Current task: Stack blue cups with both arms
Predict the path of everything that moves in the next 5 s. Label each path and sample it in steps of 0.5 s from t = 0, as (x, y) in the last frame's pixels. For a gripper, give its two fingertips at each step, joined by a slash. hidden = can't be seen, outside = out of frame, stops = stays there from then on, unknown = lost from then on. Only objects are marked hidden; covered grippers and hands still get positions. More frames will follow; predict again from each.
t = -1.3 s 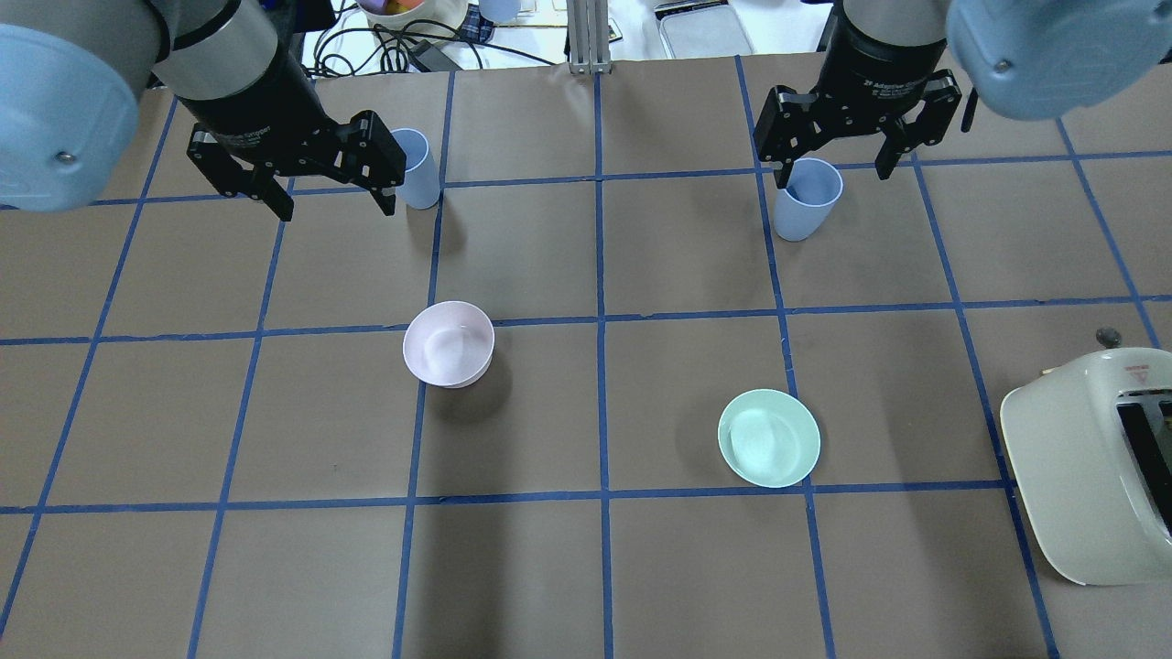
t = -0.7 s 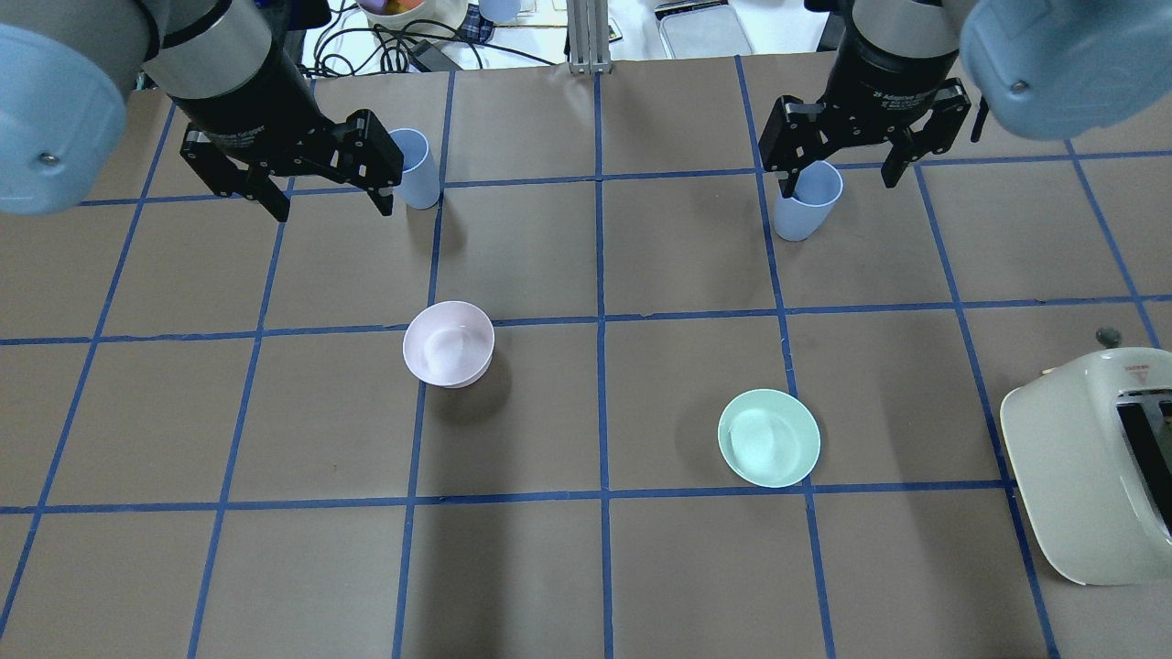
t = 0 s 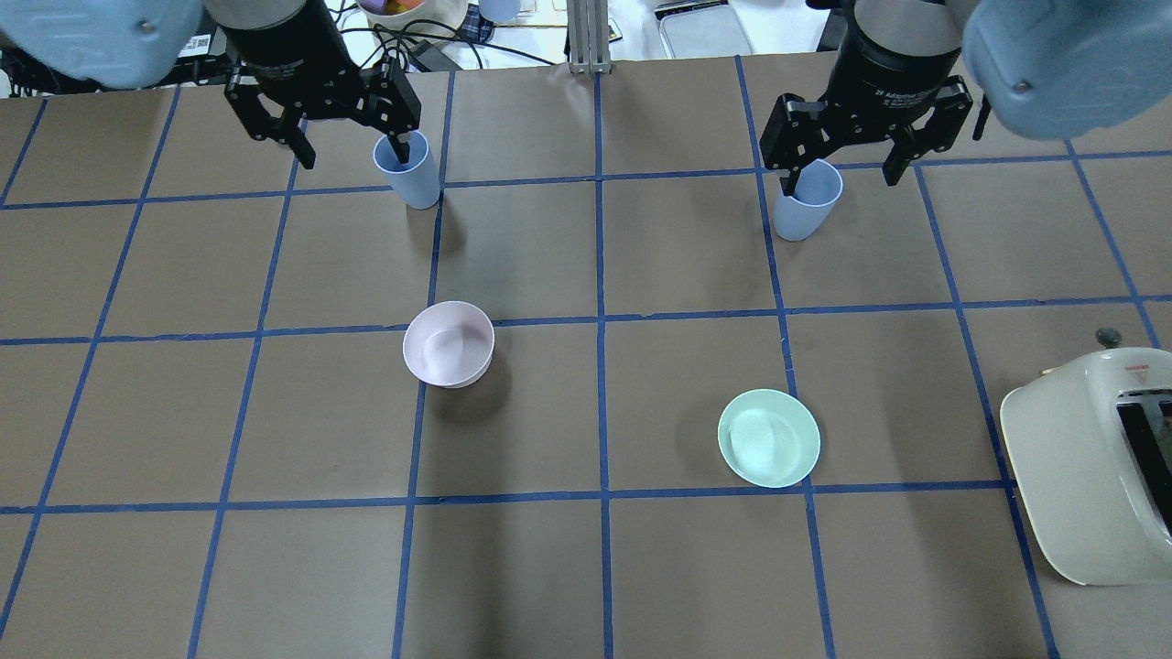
blue cup: (412, 170) (412, 170) (412, 170) (424, 172) (517, 194) (598, 215) (603, 236) stops
robot's left gripper: (315, 162)/(402, 156) (377, 140)/(444, 138) (404, 153)/(443, 152) (427, 152)/(430, 152) (532, 155)/(535, 155) (621, 195)/(624, 195) (609, 228)/(625, 226) (563, 216)/(632, 212) (458, 187)/(545, 188) (355, 214)/(447, 207) (325, 212)/(418, 202)
robot's right gripper: (790, 187)/(883, 178) (796, 183)/(890, 174) (801, 180)/(895, 172) (802, 179)/(897, 171) (804, 181)/(899, 172) (804, 181)/(899, 173) (805, 180)/(900, 171) (805, 179)/(900, 170) (826, 150)/(913, 143) (823, 139)/(893, 134) (822, 168)/(882, 165)

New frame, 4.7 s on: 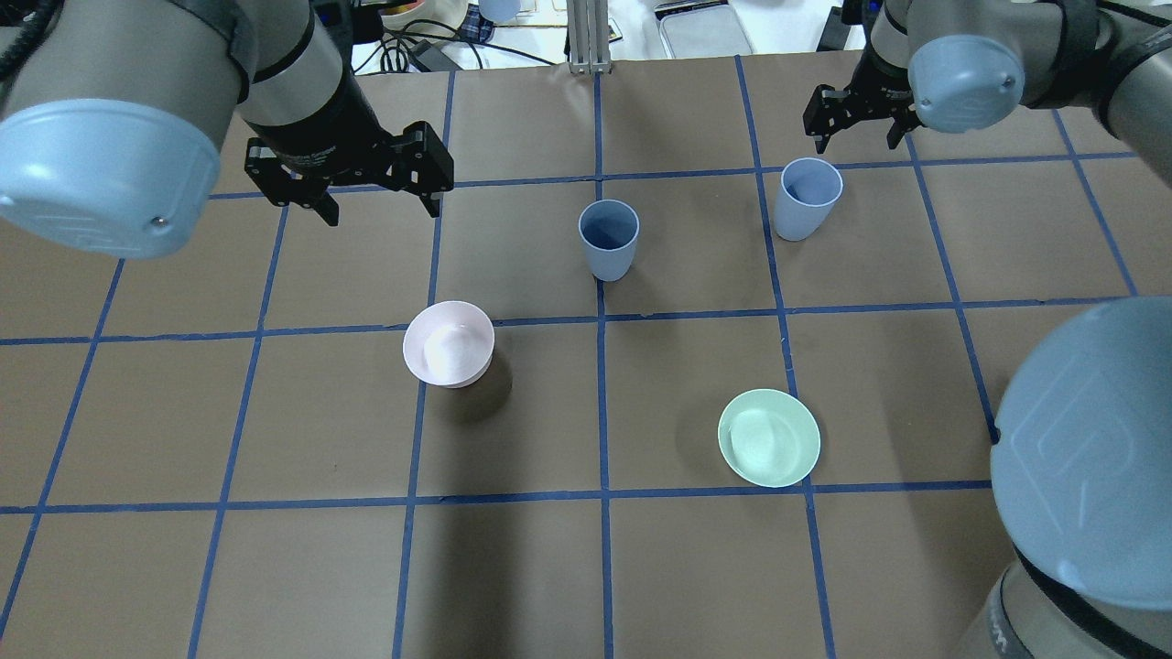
blue cup: (806, 198) (806, 198) (806, 198) (770, 171) (685, 150) (622, 161) (603, 187) (604, 197) (606, 207) stops
robot's right gripper: (823, 150)/(887, 146) (816, 174)/(872, 173) (828, 180)/(836, 180) (794, 163)/(797, 163) (718, 144)/(721, 145) (651, 159)/(654, 159) (636, 181)/(640, 181) (638, 185)/(641, 185) (638, 192)/(642, 193) (625, 180)/(675, 184) (713, 124)/(791, 125)

